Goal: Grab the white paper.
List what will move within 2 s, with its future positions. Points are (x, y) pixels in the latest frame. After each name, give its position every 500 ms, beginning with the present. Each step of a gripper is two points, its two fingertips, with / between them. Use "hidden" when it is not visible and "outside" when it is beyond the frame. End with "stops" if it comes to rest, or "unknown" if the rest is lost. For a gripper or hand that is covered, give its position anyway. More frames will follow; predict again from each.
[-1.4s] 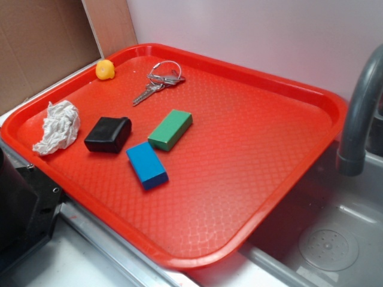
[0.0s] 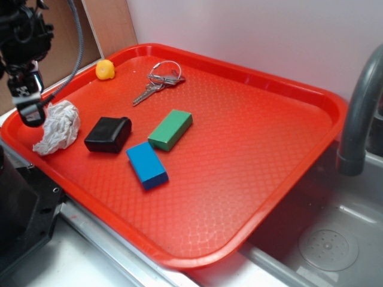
crumpled white paper: (59, 127) (56, 129) (54, 131) (34, 120) (68, 72)
black robot gripper: (35, 125)/(8, 105) (49, 133)/(27, 115) (63, 140)/(46, 125) (49, 130)/(34, 117) (90, 78)/(74, 71)

